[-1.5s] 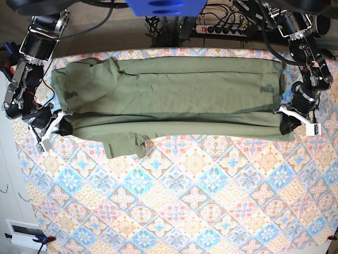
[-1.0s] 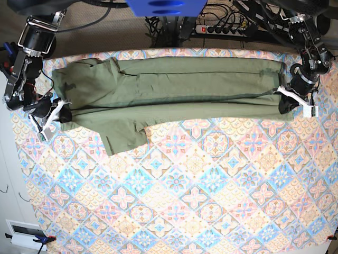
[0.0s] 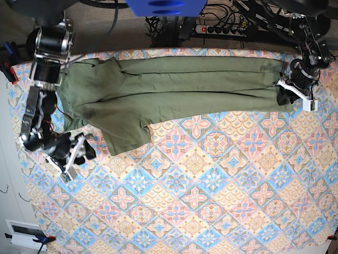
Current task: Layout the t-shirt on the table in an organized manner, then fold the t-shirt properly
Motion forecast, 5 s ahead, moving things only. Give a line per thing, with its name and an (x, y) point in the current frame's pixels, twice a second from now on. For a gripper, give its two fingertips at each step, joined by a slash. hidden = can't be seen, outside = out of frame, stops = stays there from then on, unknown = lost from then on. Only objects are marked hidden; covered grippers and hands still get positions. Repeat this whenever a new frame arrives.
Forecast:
robot's left gripper: (283, 98)/(277, 98) (284, 93)/(273, 94) (284, 93)/(273, 94) (284, 94)/(273, 94) (284, 94)/(273, 95) (285, 94)/(273, 95) (285, 94)/(274, 95) (293, 94)/(282, 95) (293, 89)/(283, 90) (306, 88)/(285, 90) (290, 84)/(273, 88)
robot's right gripper: (95, 149)/(86, 153) (111, 140)/(102, 143) (118, 138)/(110, 141) (119, 152)/(119, 152) (111, 152)/(110, 152) (102, 114)/(102, 114) (97, 103)/(96, 103) (98, 92)/(98, 92) (73, 88)/(63, 94) (75, 95)/(66, 100) (78, 95)/(68, 99)

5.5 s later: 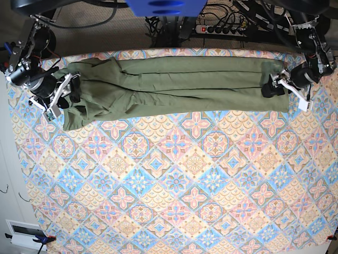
olive green t-shirt: (168, 87) (169, 86) (198, 88) (186, 88) (175, 88) (171, 88) stops
robot's left gripper: (276, 85)/(260, 88) (263, 84)/(258, 85) (302, 97)/(301, 98) (284, 100)/(283, 100) (246, 91)/(244, 91) (226, 93)/(224, 93) (235, 96)/(224, 94) (245, 92)/(233, 90) (263, 96)/(252, 95) stops
robot's right gripper: (78, 95)/(69, 99) (78, 95)/(69, 100) (83, 96)/(74, 101) (83, 96)/(74, 101) (78, 97)/(68, 101) (78, 97)/(69, 102) (78, 97)/(69, 102) (80, 95)/(71, 100) (93, 98)/(84, 103) (100, 84)/(84, 91) (108, 92)/(92, 97)

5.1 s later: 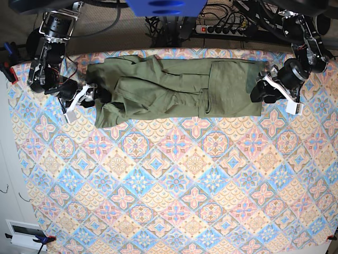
olive green t-shirt: (171, 88) (171, 88) (171, 88) (173, 88) (168, 95) (154, 108) (160, 111) (176, 108) (182, 105) stops
robot's left gripper: (263, 96)/(252, 95) (263, 95)/(252, 95) (263, 95)/(252, 95) (263, 97)/(252, 97) (264, 104)/(253, 103) (264, 104)/(253, 103) (254, 105)/(250, 105) (247, 100)/(246, 100) stops
robot's right gripper: (110, 93)/(95, 97) (120, 91)/(107, 94) (125, 88)/(112, 91) (135, 92)/(124, 94) (125, 100)/(124, 100) (93, 124)/(91, 124) (131, 132)/(130, 133) (166, 117)/(165, 118) (182, 99)/(178, 106) (209, 99)/(205, 109) (204, 113)/(200, 123)

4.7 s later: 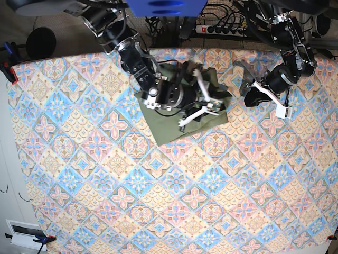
robot's left gripper: (246, 100)/(246, 100) (246, 100)/(246, 100) (247, 100)/(246, 100) (247, 98)/(246, 98) (246, 98)/(246, 98) (219, 93)/(218, 93) (218, 98)/(218, 97) (222, 102)/(222, 101) (239, 116)/(238, 116) (237, 105)/(233, 105) (241, 104)/(230, 107)
robot's right gripper: (208, 97)/(204, 108) (204, 111)/(200, 121) (199, 130)/(198, 132) (195, 148)/(194, 149) (223, 117)/(218, 128) (176, 128)/(169, 138) (158, 93)/(156, 96) (196, 87)/(195, 90) (180, 83)/(179, 86) (178, 83)/(177, 86) (178, 85)/(177, 87)

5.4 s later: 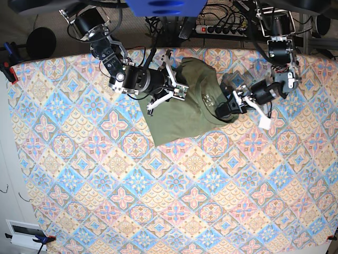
olive green t-shirt: (183, 102) (185, 103) (186, 104) (187, 104) (187, 104) (189, 104) (195, 103) (202, 103) (204, 103) stops
robot's left gripper: (226, 109)/(216, 110) (221, 129)/(221, 129) (224, 122)/(222, 122) (239, 96)/(229, 95) (217, 75)/(206, 73) (217, 75)/(205, 73) (218, 83)/(217, 83) (232, 85)/(231, 85) (235, 86)/(234, 86) (236, 86)/(234, 86) (243, 90)/(237, 91)
robot's right gripper: (179, 85)/(178, 87) (178, 85)/(177, 88) (181, 87)/(180, 89) (167, 100)/(166, 103) (163, 105)/(162, 107) (163, 103)/(162, 106) (163, 104)/(162, 106) (177, 86)/(176, 89) (178, 73)/(177, 75) (173, 84)/(172, 87) (193, 100)/(192, 103)

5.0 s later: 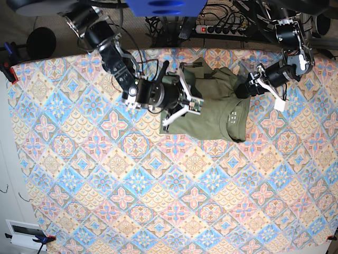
olive green t-shirt: (204, 103) (205, 102) (206, 101) (206, 101) (206, 101) (207, 104) (204, 114) (194, 125) (183, 127) (172, 128) (172, 128)
robot's left gripper: (243, 90)/(237, 91) (241, 97)/(236, 99) (253, 109)/(248, 112) (251, 88)/(244, 88) (228, 75)/(227, 75) (224, 79)/(224, 79) (234, 99)/(234, 99) (217, 123)/(217, 123) (192, 130)/(192, 129) (246, 132)/(246, 132) (255, 117)/(255, 117)
robot's right gripper: (193, 100)/(192, 103) (193, 87)/(192, 90) (194, 92)/(193, 95) (176, 118)/(174, 121) (168, 135)/(167, 138) (176, 132)/(175, 134) (166, 113)/(164, 115) (157, 106)/(156, 109) (169, 104)/(167, 107) (193, 117)/(192, 119) (201, 114)/(199, 115)

